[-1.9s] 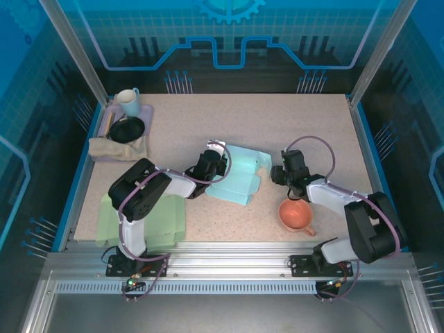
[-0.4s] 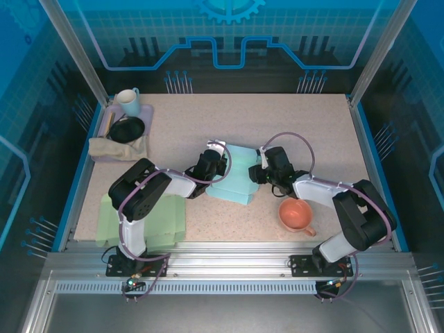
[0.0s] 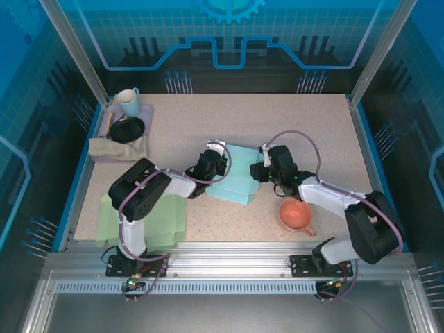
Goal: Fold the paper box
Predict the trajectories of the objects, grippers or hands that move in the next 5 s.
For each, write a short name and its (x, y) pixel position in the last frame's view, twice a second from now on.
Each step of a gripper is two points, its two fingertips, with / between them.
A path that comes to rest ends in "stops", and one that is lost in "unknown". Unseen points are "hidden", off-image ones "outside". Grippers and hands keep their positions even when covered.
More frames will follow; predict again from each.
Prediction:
robot's right gripper: (253, 167)/(262, 165) (276, 167)/(287, 166) (269, 170)/(279, 169) (261, 168)/(270, 166) (256, 169)/(264, 166) (250, 168)/(258, 165) (251, 164)/(260, 162) (256, 161)/(264, 160) (264, 158)/(272, 159) (260, 157)/(269, 159) (247, 164)/(258, 164)

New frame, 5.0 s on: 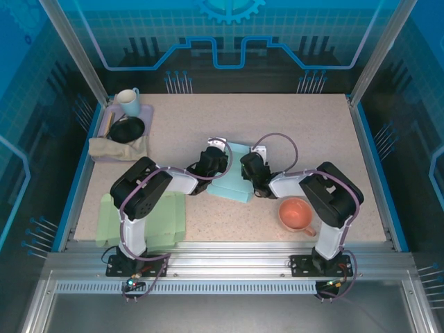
robot's left gripper: (219, 152)/(220, 153) (219, 152)/(220, 153) (219, 152)/(220, 153) (219, 152)/(220, 153) (224, 154)/(225, 154) (222, 153)/(223, 153) (222, 154)/(223, 154) (223, 154)/(224, 155) (216, 165)/(223, 168) (214, 161)/(222, 165) (198, 179)/(207, 178)
robot's right gripper: (247, 164)/(258, 164) (254, 160)/(266, 160) (252, 160)/(264, 159) (251, 157)/(260, 157) (263, 157)/(270, 158) (251, 159)/(262, 159) (259, 151)/(272, 151) (256, 152)/(266, 153) (257, 151)/(266, 153) (258, 150)/(268, 152) (259, 147)/(269, 149)

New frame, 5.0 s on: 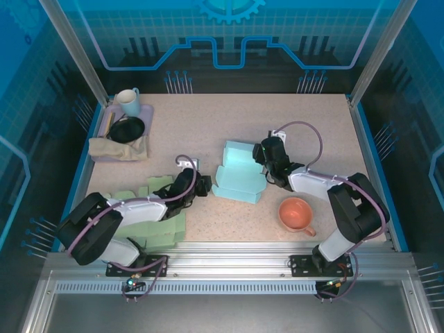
light blue paper box: (240, 171) (242, 170) (242, 171) (244, 169) (240, 158) (224, 145) (196, 137) (204, 148) (211, 158) (223, 151) (229, 162)
robot's left gripper: (198, 178)/(207, 178) (209, 186)/(219, 186) (209, 196)/(222, 194) (221, 190)/(226, 189) (221, 165)/(221, 165) (210, 145)/(210, 145) (186, 148)/(187, 148) (186, 166)/(186, 166) (189, 172)/(189, 172) (202, 135)/(202, 135) (224, 161)/(224, 161)
robot's right gripper: (259, 147)/(269, 149) (261, 146)/(271, 148) (261, 146)/(271, 148) (264, 146)/(273, 149) (271, 150)/(284, 153) (297, 150)/(311, 153) (279, 159)/(292, 161) (259, 167)/(272, 167) (251, 173)/(263, 173) (263, 151)/(277, 150) (284, 146)/(299, 148)

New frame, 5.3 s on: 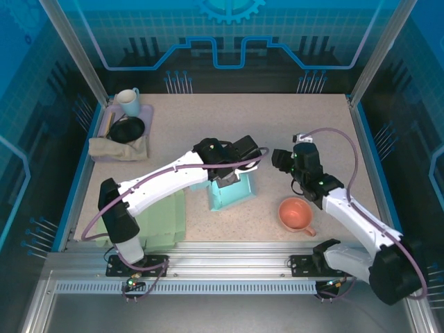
light blue paper box: (226, 186) (230, 189) (234, 187) (234, 187) (234, 187) (234, 186) (235, 186) (235, 185) (237, 184) stops
robot's left gripper: (225, 168)/(225, 169) (233, 158)/(236, 171) (219, 143)/(236, 160) (174, 174)/(194, 177) (177, 185)/(194, 182) (185, 187)/(200, 185) (192, 194)/(206, 192) (203, 195)/(215, 194) (215, 195)/(225, 194) (218, 193)/(226, 193) (219, 191)/(228, 192)
robot's right gripper: (278, 152)/(292, 154) (273, 156)/(287, 158) (273, 157)/(287, 159) (245, 155)/(255, 141) (239, 178)/(241, 163) (243, 172)/(244, 167) (245, 169)/(245, 168) (245, 168)/(245, 167) (246, 167)/(246, 167) (248, 165)/(248, 165) (248, 164)/(248, 164)

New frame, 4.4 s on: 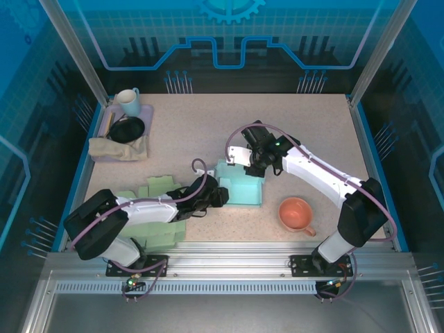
robot's left gripper: (218, 194)/(226, 193) (219, 192)/(227, 193) (215, 191)/(219, 192) (212, 186)/(214, 186) (211, 185)/(220, 188) (210, 181)/(223, 184) (169, 171)/(180, 169) (199, 166)/(212, 173) (210, 165)/(220, 175) (221, 174)/(221, 174) (219, 169)/(219, 170)
robot's right gripper: (248, 165)/(248, 165) (248, 164)/(248, 164) (249, 163)/(249, 163) (247, 159)/(248, 159) (249, 161)/(249, 160) (249, 160)/(249, 159) (247, 158)/(247, 157) (245, 159)/(245, 158) (244, 169)/(244, 168) (244, 170)/(245, 162) (274, 140)/(286, 131)

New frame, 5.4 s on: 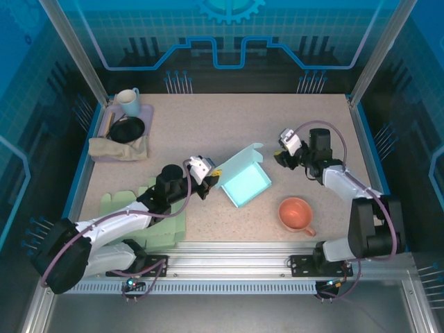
light blue paper box: (243, 178) (245, 180) (247, 181) (248, 182) (250, 185) (243, 181) (242, 176) (240, 175) (240, 177) (239, 178) (236, 180)
robot's left gripper: (220, 171)/(220, 171) (221, 172)/(222, 173) (223, 173)/(223, 173) (225, 176)/(225, 177) (226, 179)/(226, 180) (216, 164)/(222, 172) (174, 154)/(191, 148) (190, 149)/(206, 134) (214, 160)/(227, 149) (219, 164)/(230, 155) (217, 168)/(228, 161)
robot's right gripper: (275, 153)/(282, 146) (266, 159)/(268, 150) (261, 165)/(262, 155) (260, 168)/(259, 159) (260, 170)/(259, 161) (258, 166)/(258, 165) (260, 162)/(260, 161) (258, 164)/(258, 164) (256, 165)/(256, 165) (254, 167)/(254, 167) (255, 176)/(255, 169)

